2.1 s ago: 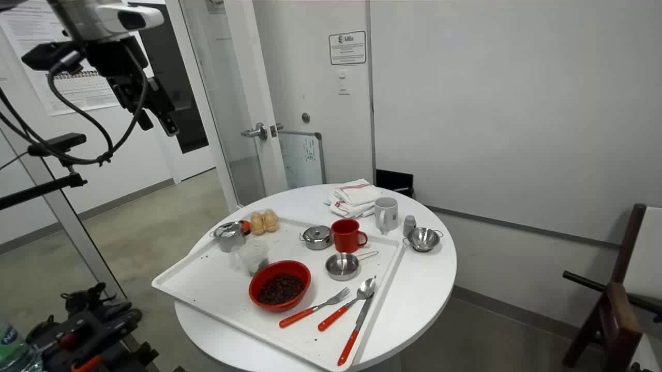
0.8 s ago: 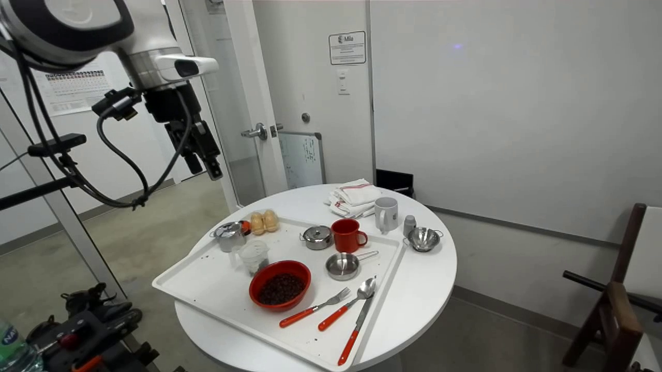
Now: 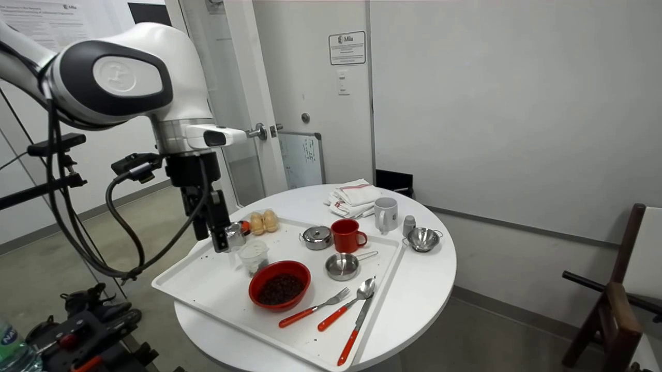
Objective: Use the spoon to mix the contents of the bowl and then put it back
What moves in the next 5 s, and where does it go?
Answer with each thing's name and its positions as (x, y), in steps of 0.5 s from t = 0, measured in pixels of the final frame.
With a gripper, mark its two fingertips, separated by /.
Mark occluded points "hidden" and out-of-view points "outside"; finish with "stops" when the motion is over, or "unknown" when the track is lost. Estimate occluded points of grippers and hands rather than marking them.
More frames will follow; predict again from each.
gripper: (227, 249)/(208, 239) (234, 250)/(217, 240) (289, 248)/(273, 240) (307, 278)/(289, 268) (302, 305)/(283, 291) (304, 307)/(290, 290) (314, 303)/(301, 290) (332, 307)/(317, 298) (345, 313)/(322, 304) (344, 327)/(317, 317) (329, 331)/(312, 314)

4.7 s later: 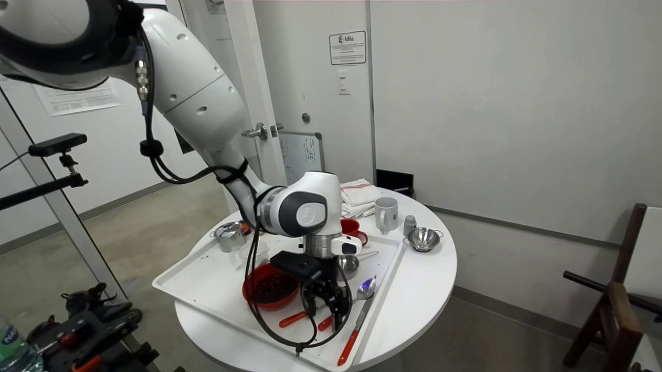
red-handled spoon: (350, 303) (350, 303) (352, 303) (354, 303) (354, 294) (348, 281) (331, 265) (306, 247) (282, 238) (271, 241) (269, 246)
gripper: (338, 330)/(314, 317) (328, 332)/(312, 314) (327, 335)/(321, 327) (327, 333)/(323, 328) (328, 319)/(325, 315) (324, 300)/(320, 297) (310, 283)/(304, 282) (287, 250)/(282, 252) (263, 225)/(257, 229) (257, 226)/(251, 230) (253, 224)/(247, 228)

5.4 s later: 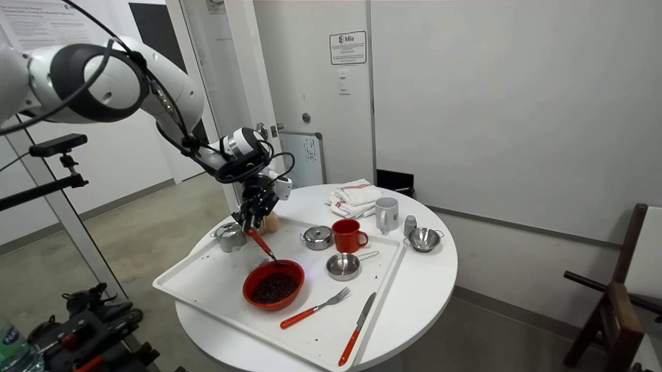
red-handled spoon: (267, 250) (267, 261) (265, 269) (262, 277) (254, 272) (272, 260) (287, 270) (281, 274) (266, 266) (272, 272) (280, 280)
gripper: (255, 229)/(249, 233) (260, 242)/(253, 245) (258, 248)/(251, 251) (257, 257)/(249, 259) (249, 251)/(242, 253) (265, 240)/(259, 243) (279, 252)/(273, 255) (272, 258)/(266, 260) (259, 248)/(253, 250) (266, 256)/(259, 258) (274, 266)/(267, 267)

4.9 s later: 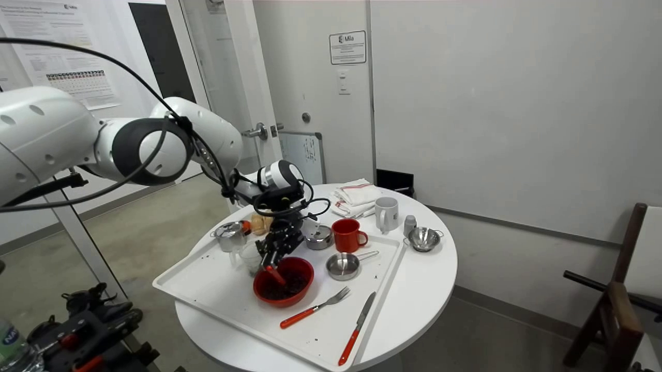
red-handled spoon: (280, 281) (276, 272) (273, 266) (276, 274) (280, 280) (277, 270) (273, 264) (272, 270) (263, 279) (254, 274) (256, 266)
gripper: (274, 267)/(267, 268) (272, 252)/(265, 254) (265, 247)/(258, 249) (269, 260)/(262, 261) (273, 267)/(266, 268) (271, 250)/(265, 252) (265, 245)/(259, 248) (265, 251)/(258, 253) (256, 263)/(249, 264) (247, 254)/(239, 255) (247, 245)/(239, 246)

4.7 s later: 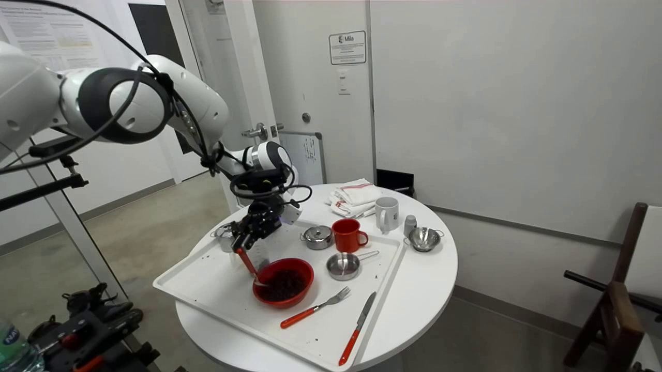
red-handled spoon: (252, 270) (258, 265) (266, 269) (269, 270) (267, 270) (270, 257) (288, 271) (293, 274) (283, 259) (289, 267) (296, 279)
gripper: (244, 250)/(237, 251) (251, 243)/(243, 245) (256, 242)/(249, 244) (261, 243)/(254, 246) (260, 244)/(253, 247) (264, 236)/(257, 238) (288, 256)/(281, 258) (291, 262)/(283, 264) (276, 240)/(269, 241) (289, 247)/(282, 248) (294, 270)/(286, 270)

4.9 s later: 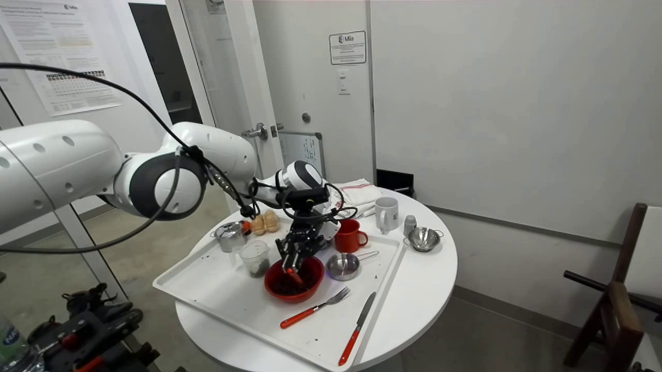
red-handled spoon: (298, 280) (287, 270) (288, 269) (289, 269) (290, 264) (293, 257) (317, 255) (334, 269) (333, 294) (326, 308) (323, 312)
gripper: (294, 269)/(287, 270) (282, 257)/(275, 258) (279, 248)/(272, 248) (283, 253)/(276, 254) (281, 249)/(274, 249) (281, 242)/(275, 243) (294, 240)/(289, 241) (307, 262)/(303, 261) (302, 301)/(298, 299) (291, 319)/(287, 317) (294, 330)/(285, 323)

